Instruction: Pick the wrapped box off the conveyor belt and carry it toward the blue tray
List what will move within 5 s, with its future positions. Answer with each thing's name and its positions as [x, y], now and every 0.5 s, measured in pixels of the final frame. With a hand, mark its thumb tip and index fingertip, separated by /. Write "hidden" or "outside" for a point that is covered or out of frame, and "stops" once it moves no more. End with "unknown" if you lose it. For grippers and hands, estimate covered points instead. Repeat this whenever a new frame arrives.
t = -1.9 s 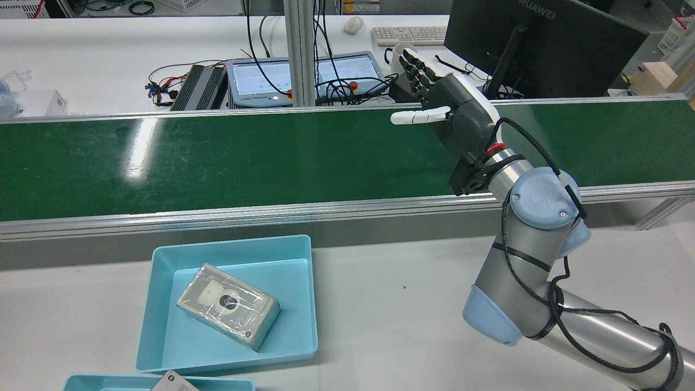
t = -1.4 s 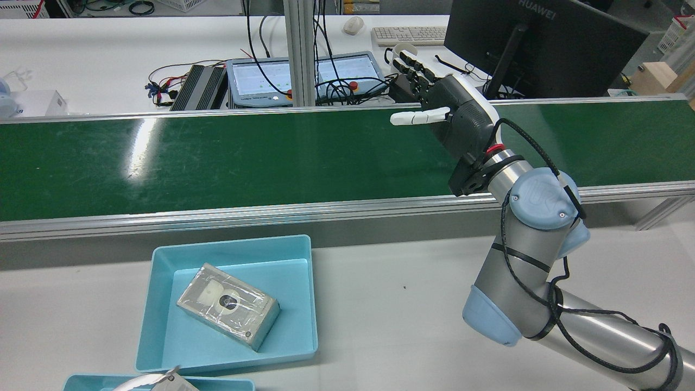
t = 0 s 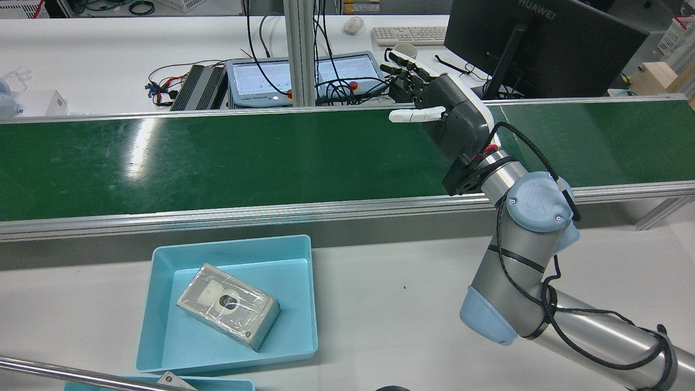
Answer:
white plastic-wrapped box: hidden hidden [4, 155] [14, 153] [20, 148] [31, 141] [43, 139] [61, 137] [82, 136] [103, 136] [123, 135]
grey plastic-wrapped box: [228, 306] [228, 306] [228, 306] [228, 306] [228, 306] [228, 306] [182, 289] [151, 316] [126, 359] [109, 387] [109, 387]
grey plastic-wrapped box: [174, 383] [172, 383] [168, 384] [160, 389] stops
metal reacher claw tool: [81, 376] [147, 382] [179, 389] hidden [40, 323] [132, 292] [101, 293] hidden hidden hidden hidden
five-fingered robot hand: [390, 116]/[391, 53] [388, 120]/[390, 55] [387, 124]/[390, 57] [389, 127]/[392, 61] [389, 127]/[392, 61] [390, 128]/[391, 62] [387, 129]/[388, 64] [385, 132]/[385, 67] [383, 136]/[382, 70] [382, 135]/[379, 75] [382, 124]/[375, 83]

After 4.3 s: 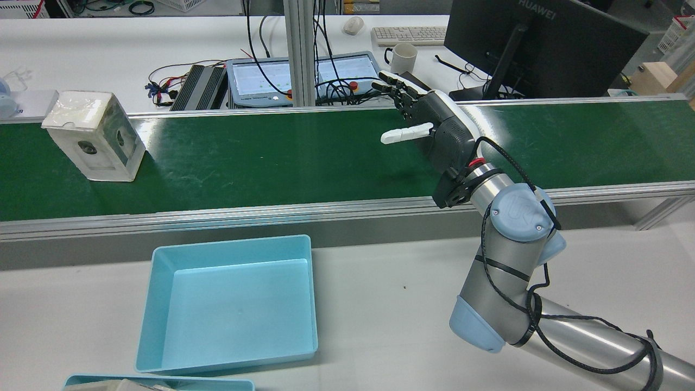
white plastic-wrapped box: [96, 136] [116, 135] [140, 134] [164, 133] [183, 132] [207, 131] [226, 130] [245, 130] [266, 129] [288, 128] [309, 127]
five-fingered robot hand: [382, 138]/[380, 73] [382, 128]/[376, 80] [381, 130]/[376, 81] [379, 140]/[379, 73] [378, 132]/[380, 74] [374, 134]/[378, 76] [374, 129]/[378, 76] [375, 124]/[378, 76] [374, 128]/[375, 74] [374, 136]/[372, 72] [356, 142]/[356, 78]

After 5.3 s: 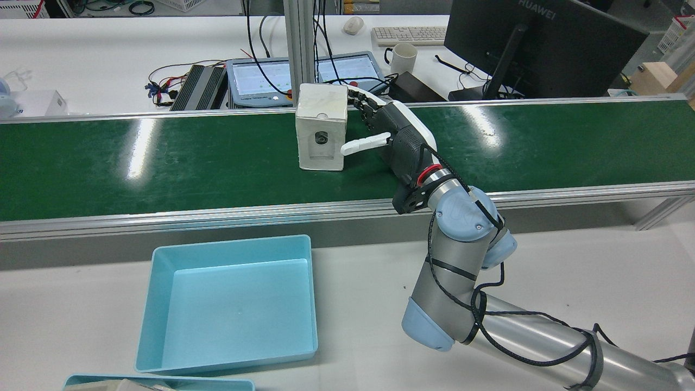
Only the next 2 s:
white plastic-wrapped box: [321, 126] [328, 127] [321, 127] [299, 151] [262, 203]
five-fingered robot hand: [342, 151]/[342, 87] [319, 157]/[329, 97] [313, 150]/[324, 90] [293, 169]/[300, 106] [256, 222]/[256, 149]

